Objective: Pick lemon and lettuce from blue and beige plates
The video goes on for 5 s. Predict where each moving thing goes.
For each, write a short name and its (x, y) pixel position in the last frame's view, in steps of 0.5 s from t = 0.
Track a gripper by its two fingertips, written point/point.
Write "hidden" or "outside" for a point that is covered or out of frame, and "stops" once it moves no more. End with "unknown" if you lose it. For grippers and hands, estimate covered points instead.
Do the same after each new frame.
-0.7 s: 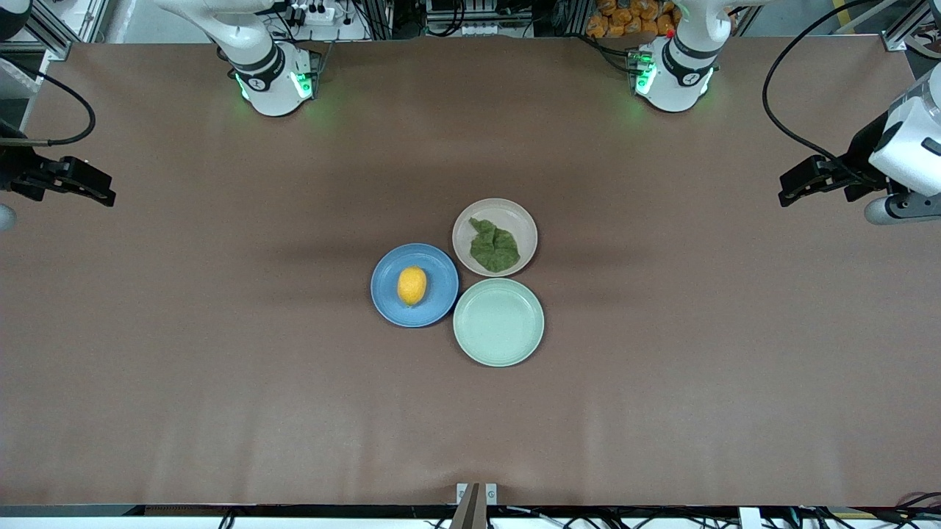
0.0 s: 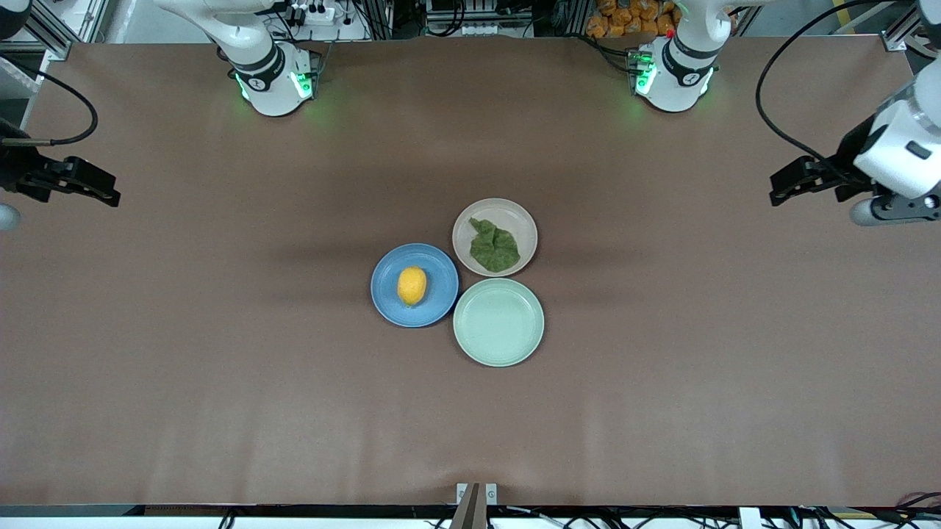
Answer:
yellow lemon: (412, 285) (412, 285) (412, 285) (412, 285) (412, 285) (412, 285) (412, 285) (351, 291) (256, 299) (222, 305) (236, 298)
green lettuce leaf: (494, 245) (494, 245) (494, 245) (494, 245) (494, 245) (494, 245) (494, 245) (502, 253) (516, 266) (611, 300) (680, 308)
robot's left gripper: (772, 202)/(832, 197) (657, 229)/(710, 224) (557, 236)/(604, 228) (492, 239)/(533, 228) (474, 245)/(510, 234) (470, 242)/(505, 232) (476, 244)/(508, 234) (486, 246)/(493, 244) (506, 257)/(508, 256) (594, 288)/(596, 288) (672, 308)/(675, 308)
robot's right gripper: (54, 197)/(117, 201) (124, 241)/(180, 242) (265, 295)/(310, 303) (346, 308)/(387, 318) (378, 297)/(416, 308) (395, 288)/(431, 299) (398, 286)/(428, 294) (376, 300)/(401, 306) (253, 304)/(280, 306) (215, 312)/(241, 309) (229, 302)/(253, 300)

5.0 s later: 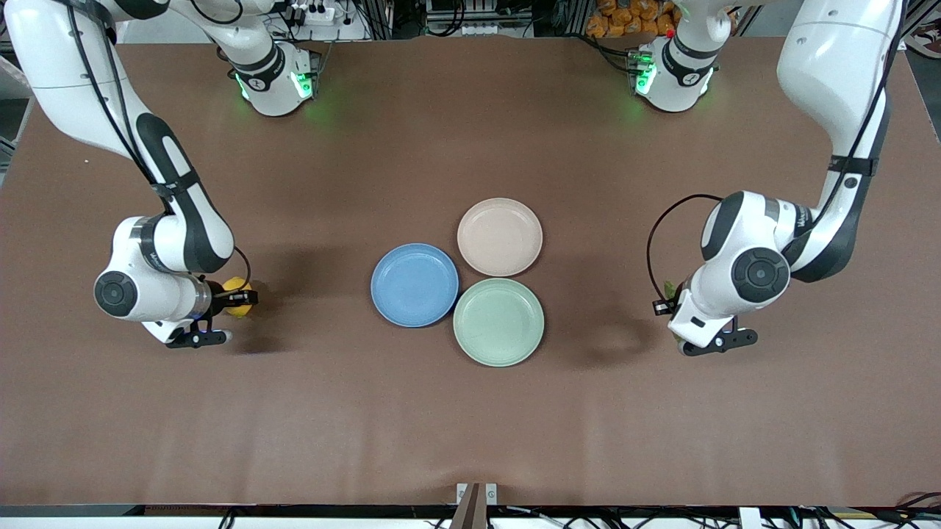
green lettuce leaf: (687, 309) (672, 313) (658, 318) stops
robot's left gripper: (673, 309)/(676, 308) (658, 314)/(677, 310) (688, 324)/(735, 316) (734, 286)/(788, 278) (784, 245)/(844, 237) (794, 218)/(854, 210) (797, 213)/(857, 206) stops
robot's right gripper: (229, 302)/(253, 300) (205, 299)/(243, 296) (105, 285)/(155, 283) (60, 244)/(119, 241) (39, 233)/(100, 230) (72, 203)/(131, 211) (61, 200)/(122, 206) (56, 208)/(118, 212) (52, 209)/(114, 212) stops

